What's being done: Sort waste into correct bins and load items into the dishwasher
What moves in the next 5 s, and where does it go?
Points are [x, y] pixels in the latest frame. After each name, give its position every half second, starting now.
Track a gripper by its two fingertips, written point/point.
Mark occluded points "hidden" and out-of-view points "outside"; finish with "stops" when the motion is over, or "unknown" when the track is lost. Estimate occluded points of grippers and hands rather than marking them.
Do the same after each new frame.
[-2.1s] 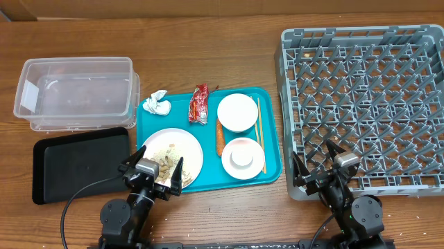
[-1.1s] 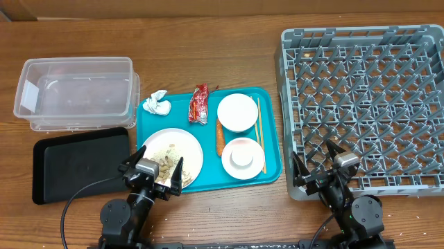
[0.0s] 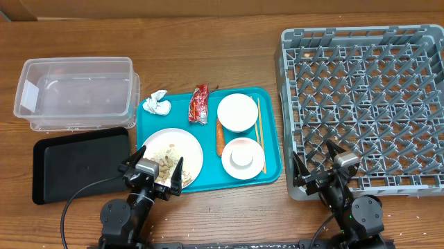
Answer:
robot's left gripper: [146, 147]/[181, 158] [146, 147]/[181, 158] [146, 147]/[181, 158] [146, 147]/[181, 158] [146, 147]/[181, 158] [146, 147]/[181, 158] [146, 147]/[181, 158] [146, 147]/[181, 158] [153, 145]/[186, 159] [149, 140]/[186, 164] [159, 120]/[193, 137]
robot's right gripper: [293, 152]/[327, 141] [293, 152]/[327, 141] [293, 152]/[327, 141] [293, 152]/[327, 141] [293, 152]/[327, 141] [293, 152]/[327, 141] [293, 152]/[327, 141] [293, 152]/[327, 141] [293, 152]/[327, 141] [290, 158]/[322, 142] [299, 141]/[336, 133]

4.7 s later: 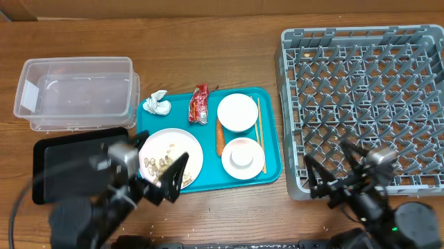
small white cup: [242, 156] [242, 156] hidden hidden hidden hidden [321, 119] hidden hidden hidden [311, 124]
robot's left gripper: [150, 132]/[186, 152] [169, 123]/[200, 139] [142, 130]/[177, 127] [139, 136]/[174, 128] stops
robot's right gripper: [304, 155]/[340, 142] [285, 139]/[319, 135] [239, 160]/[273, 155] [235, 157]/[260, 153] [238, 153]/[258, 150] [285, 117]/[308, 118] [312, 111]/[334, 114] [297, 106]/[331, 112] [283, 130]/[296, 130] [298, 124]/[306, 125] [286, 127]/[306, 128]

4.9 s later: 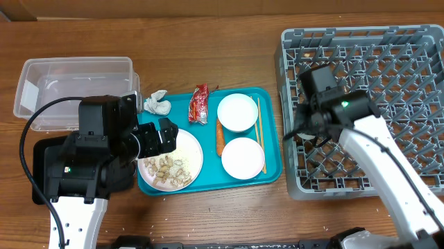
pale pink bowl: [243, 158] [243, 158] [243, 158] [244, 157] [258, 130] [316, 79] [382, 68] [367, 65] [345, 81] [336, 87] [332, 91]
robot's right gripper: [300, 123]/[318, 125] [259, 152]/[278, 150] [260, 157]/[271, 157] [261, 157]/[265, 157] [274, 140]/[274, 140] [347, 77]/[347, 77] [389, 78]/[389, 78] [378, 73]/[378, 73] [337, 79]/[358, 73] [262, 89]/[290, 85] [247, 121]/[260, 122]

